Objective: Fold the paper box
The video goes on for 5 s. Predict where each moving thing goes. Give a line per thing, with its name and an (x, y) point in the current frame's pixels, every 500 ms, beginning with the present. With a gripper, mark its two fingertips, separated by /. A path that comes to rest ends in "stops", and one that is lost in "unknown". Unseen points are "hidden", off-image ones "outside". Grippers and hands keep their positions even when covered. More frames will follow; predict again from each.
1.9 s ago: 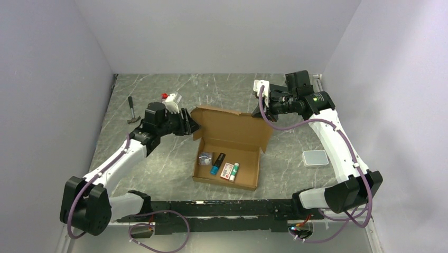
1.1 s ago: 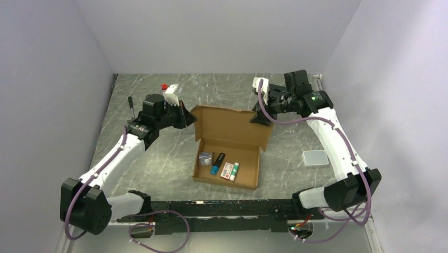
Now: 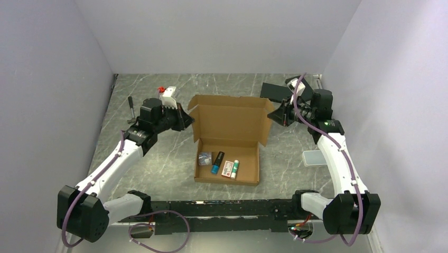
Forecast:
brown cardboard box: (229, 140) (227, 135) (227, 130) (227, 129) (227, 131) (229, 134) (229, 141) (230, 144) (231, 147) stops
small clear plastic bag: (204, 159) (205, 156) (207, 151) (207, 151) (207, 152) (207, 148) (205, 135) (208, 137) stops
black and blue marker: (218, 163) (218, 159) (219, 155) (220, 154) (220, 154) (220, 150) (217, 139) (220, 144) stops
small red and white box: (227, 168) (228, 164) (230, 159) (230, 158) (230, 158) (231, 153) (228, 137) (229, 138) stops
green and white glue stick: (234, 169) (235, 164) (238, 158) (238, 157) (237, 157) (238, 151) (241, 136) (246, 138) (246, 137) (246, 141) (244, 143)
robot's left gripper: (194, 119)/(194, 119) (191, 118)/(191, 118) (194, 111)/(194, 111) (195, 112)/(195, 112) (196, 116)/(196, 116) (199, 124)/(199, 124) (198, 137)/(198, 137) (200, 139)/(200, 139) (201, 143)/(201, 143) (200, 149)/(200, 149) (198, 151)/(198, 151)
robot's right gripper: (268, 115)/(269, 114) (263, 109)/(263, 109) (261, 98)/(261, 98) (259, 100)/(259, 100) (257, 103)/(257, 103) (258, 112)/(258, 112) (256, 134)/(256, 134) (253, 144)/(256, 143) (255, 149)/(259, 146) (262, 163)/(264, 155) (262, 160)/(260, 141)

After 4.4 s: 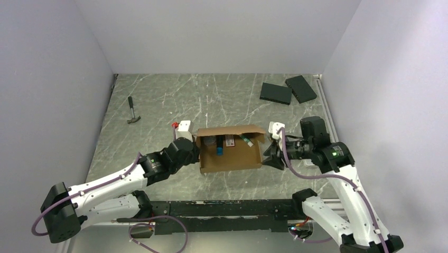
brown cardboard box: (230, 150) (230, 150) (229, 150) (229, 150) (230, 151) (230, 152) (230, 154) (231, 154) (231, 155) (232, 158) (233, 159)
robot's left gripper: (200, 149)/(200, 149) (199, 151)/(199, 151) (198, 152)/(198, 152) (195, 154)/(200, 154) (186, 148)/(202, 155) (184, 133)/(204, 140) (190, 132)/(201, 132) (198, 149)/(204, 149) (199, 155)/(205, 154) stops
robot's right gripper: (262, 162)/(264, 154) (262, 161)/(260, 142) (243, 143)/(243, 131) (244, 138)/(244, 138) (246, 143)/(246, 143) (246, 148)/(246, 148) (247, 155)/(247, 155) (247, 159)/(247, 156) (249, 170)/(246, 158) (248, 162)/(246, 153) (255, 156)/(255, 155)

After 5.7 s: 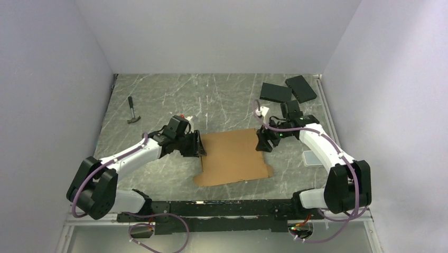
robot's left gripper: (200, 155)/(206, 154) (202, 154)/(207, 154) (197, 156)/(208, 153) (196, 163)/(207, 156) (198, 164)/(208, 155) (200, 164)/(208, 156) (202, 160)/(209, 155) (204, 158)/(210, 153) (201, 153)/(211, 146) (205, 155)/(212, 146) (209, 154)/(213, 147)

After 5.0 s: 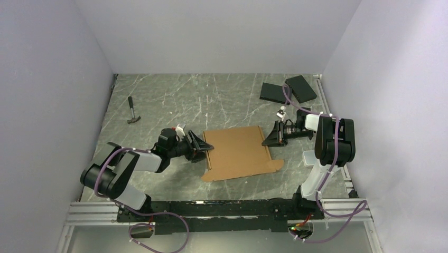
brown cardboard box: (238, 154) (239, 152) (239, 149) (238, 146) (237, 142) (236, 139) (236, 135) (236, 132) (238, 131) (240, 130) (243, 128)
robot's left gripper: (209, 154)/(213, 148) (209, 153)/(213, 145) (209, 150)/(214, 141) (209, 149)/(213, 139) (209, 148)/(213, 137) (211, 144)/(213, 133) (212, 142)/(213, 130) (211, 138)/(212, 123) (196, 131)/(200, 117) (185, 137)/(193, 126) (188, 141)/(195, 131)
robot's right gripper: (263, 144)/(264, 145) (265, 137)/(272, 137) (255, 156)/(254, 135) (250, 167)/(245, 145) (248, 167)/(244, 145) (246, 157)/(245, 136) (245, 148)/(246, 133) (245, 144)/(248, 130) (246, 136)/(250, 123) (241, 121)/(247, 112) (243, 117)/(249, 112)

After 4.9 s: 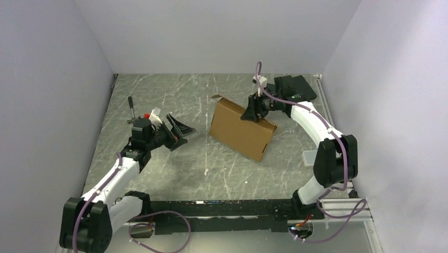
brown cardboard box: (242, 129) (244, 132) (242, 140) (241, 145) (242, 145) (242, 144) (242, 144) (237, 144) (227, 142) (223, 139) (223, 138)
robot's left gripper: (187, 140)/(195, 130) (193, 144)/(200, 134) (206, 148)/(215, 137) (207, 147)/(216, 137) (209, 138)/(219, 129) (206, 130)/(217, 123) (197, 129)/(208, 123) (208, 143)/(219, 136) (200, 138)/(208, 134) (199, 124)/(208, 122) (176, 107)/(193, 105)
robot's right gripper: (242, 118)/(248, 113) (248, 114)/(253, 114) (246, 126)/(250, 128) (247, 134)/(254, 135) (252, 131)/(263, 129) (260, 127)/(267, 123) (256, 136)/(260, 135) (249, 138)/(250, 138) (239, 140)/(240, 140) (240, 141)/(245, 139) (252, 155)/(255, 135)

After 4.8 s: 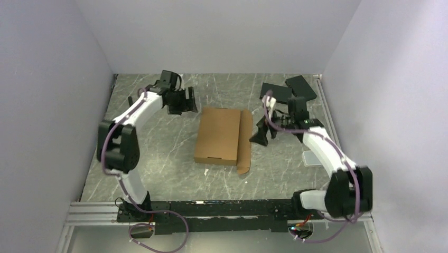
robot's left gripper: (183, 113)/(197, 111) (198, 120)/(207, 118) (218, 132)/(224, 132) (207, 129)/(218, 128) (193, 127)/(206, 125) (188, 130)/(202, 129) (203, 132)/(214, 132) (214, 135)/(221, 135) (220, 139)/(225, 139) stops
robot's right gripper: (250, 139)/(257, 125) (253, 170)/(249, 152) (253, 177)/(246, 162) (256, 180)/(248, 161) (256, 180)/(248, 163) (254, 180)/(247, 167) (252, 178)/(247, 167) (245, 174)/(242, 168) (244, 171)/(243, 169) (244, 169)/(244, 169) (244, 167)/(244, 167)

